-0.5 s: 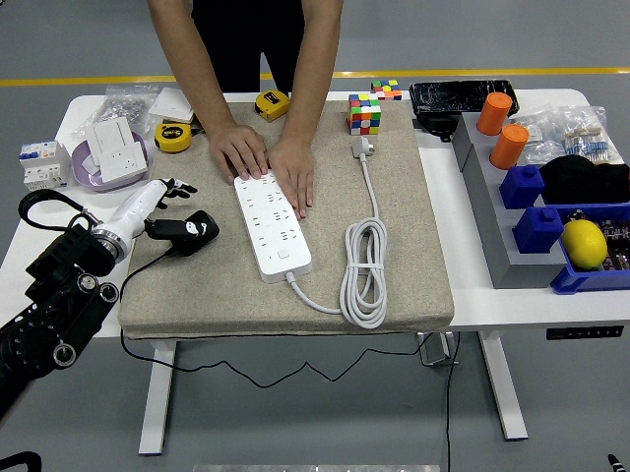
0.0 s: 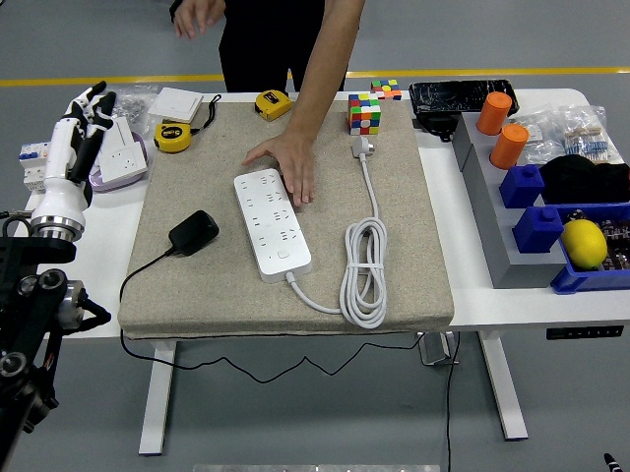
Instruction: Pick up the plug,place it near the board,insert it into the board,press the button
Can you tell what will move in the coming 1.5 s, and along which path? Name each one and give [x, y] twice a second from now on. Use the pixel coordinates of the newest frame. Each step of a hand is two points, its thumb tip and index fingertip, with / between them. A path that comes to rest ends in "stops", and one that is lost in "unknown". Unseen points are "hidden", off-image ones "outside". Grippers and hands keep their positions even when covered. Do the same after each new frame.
left robot hand: [112, 95]/[103, 85] [33, 183]/[52, 155] outside [41, 173]/[40, 157]
human hand on the right: [244, 162]/[290, 192] [331, 33]/[337, 38] outside outside

